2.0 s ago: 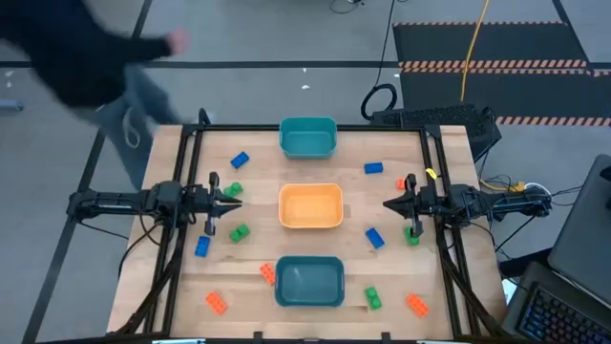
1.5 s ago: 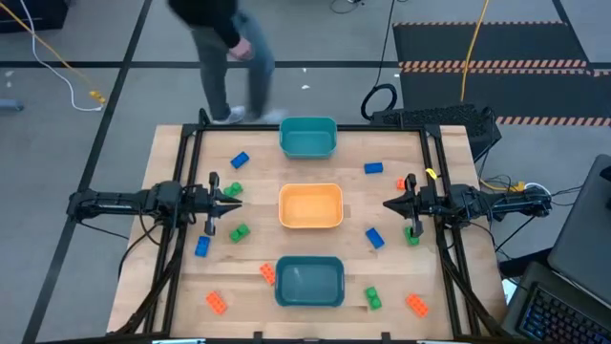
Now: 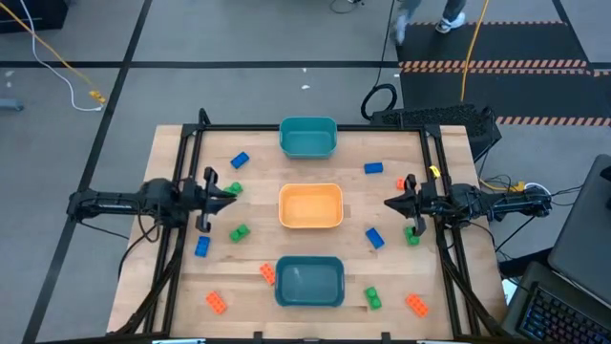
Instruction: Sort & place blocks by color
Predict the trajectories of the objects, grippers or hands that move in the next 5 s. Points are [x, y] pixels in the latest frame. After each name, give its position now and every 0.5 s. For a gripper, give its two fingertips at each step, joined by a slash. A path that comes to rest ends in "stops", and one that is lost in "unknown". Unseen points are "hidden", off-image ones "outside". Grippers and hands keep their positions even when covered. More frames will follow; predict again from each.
blue block: [373, 168] [373, 168] [373, 168] [373, 168] hidden hidden [373, 168] [374, 169] [375, 169] [366, 175] [348, 186]
robot's left gripper: [237, 197]/[237, 200] [237, 193]/[237, 196] [234, 158]/[240, 177] [245, 121]/[261, 139] [250, 117]/[266, 134] [258, 126]/[272, 144] [259, 126]/[273, 145] [261, 131]/[274, 150] stops
robot's right gripper: [383, 205]/[383, 205] [384, 203]/[384, 203] [384, 188]/[387, 175] [355, 166]/[361, 151] [373, 174]/[376, 160] [373, 171]/[375, 157] [372, 170]/[375, 158] [373, 175]/[376, 163] [376, 174]/[377, 168] [368, 173]/[370, 166] [347, 191]/[348, 183]

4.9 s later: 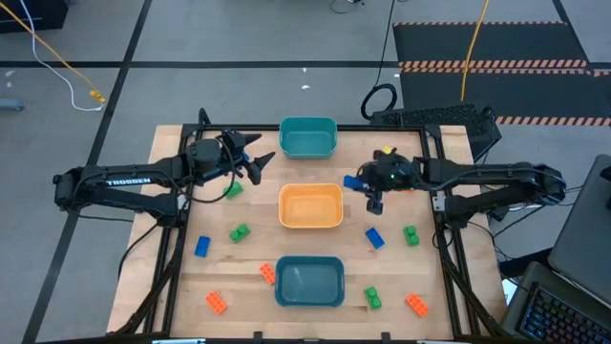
blue block: [353, 183] [327, 201] [326, 237] [322, 266] [316, 271] [311, 276] stops
robot's left gripper: [262, 135]/[275, 152] [263, 137]/[276, 155] [263, 139]/[275, 156] [262, 140]/[275, 157] [265, 149]/[276, 167] stops
robot's right gripper: [352, 188]/[354, 180] [329, 207]/[329, 199] [330, 246]/[328, 237] [328, 268]/[325, 259] [323, 272]/[319, 257] [329, 255]/[328, 233] [364, 221]/[373, 203] [401, 233]/[416, 220] [403, 239]/[417, 228] [409, 239]/[415, 233] [364, 222]/[367, 215]

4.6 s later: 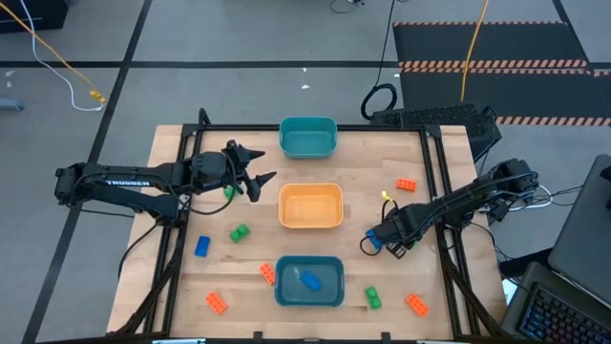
green block: hidden hidden [326, 195] [320, 214] [319, 220] stops
blue block: [375, 238] [375, 238] [375, 238] [375, 238] [375, 238] hidden hidden hidden hidden [355, 193] [338, 211]
robot's left gripper: [266, 153]/[276, 172] [266, 153]/[276, 172] [266, 153]/[276, 172] [265, 154]/[276, 173] [265, 154]/[276, 173] [265, 155]/[276, 174] [265, 156]/[275, 175] [264, 158]/[275, 176] [266, 162]/[276, 181] [272, 165]/[279, 186] [272, 164]/[279, 185]
robot's right gripper: [408, 239]/[413, 234] [349, 216]/[352, 209] [326, 199]/[329, 191] [327, 202]/[332, 185] [356, 226]/[363, 210] [371, 235]/[381, 223] [370, 242]/[378, 230] [372, 245]/[380, 233] [372, 235]/[376, 229] [355, 204]/[359, 197] [335, 215]/[337, 207]

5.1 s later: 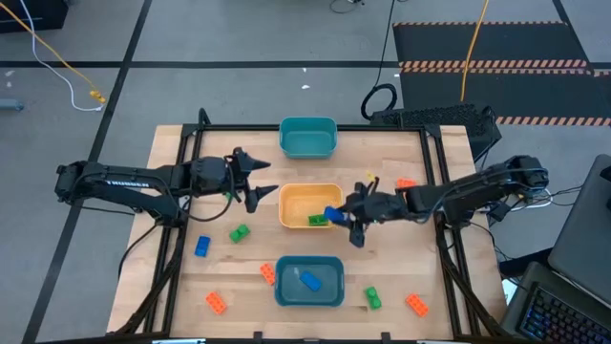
blue block: [334, 215] [332, 255] [331, 261] [330, 267] [330, 267] [317, 276] [301, 289] stops
robot's right gripper: [332, 222]/[333, 214] [331, 261]/[330, 251] [329, 273]/[326, 264] [329, 273]/[326, 263] [329, 273]/[326, 263] [330, 274]/[327, 261] [354, 202]/[360, 191] [386, 181]/[395, 174] [401, 188]/[407, 179] [402, 189]/[408, 180] [394, 191]/[401, 185]

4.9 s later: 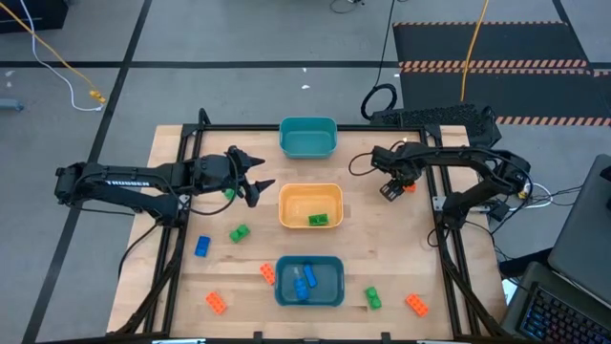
orange block: [407, 185] [384, 185] [375, 187] [375, 188] [375, 188] [374, 188] [347, 160] [328, 136] [323, 126] [315, 140] [312, 144]
robot's right gripper: [397, 190]/[405, 183] [371, 188]/[378, 182] [376, 191]/[378, 181] [375, 190]/[375, 179] [376, 195]/[377, 180] [373, 191]/[375, 184] [339, 159]/[342, 153] [324, 139]/[327, 133] [324, 134]/[327, 128] [319, 137]/[329, 122] [324, 162]/[332, 144]

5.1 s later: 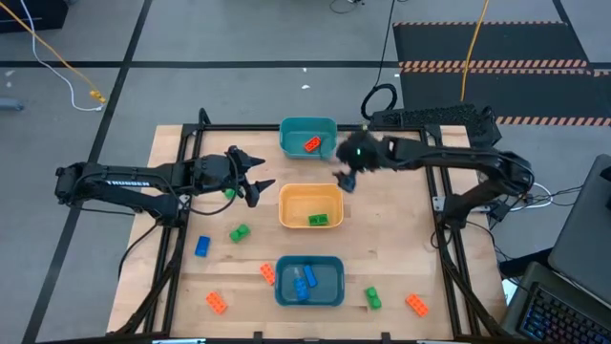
robot's right gripper: [332, 175]/[340, 156] [369, 229]/[378, 211] [390, 276]/[402, 260] [410, 318]/[424, 303] [416, 316]/[427, 302] [417, 300]/[417, 299] [412, 285]/[414, 281] [417, 278]/[422, 269] [411, 284]/[427, 272] [406, 289]/[420, 278] [405, 270]/[411, 264]

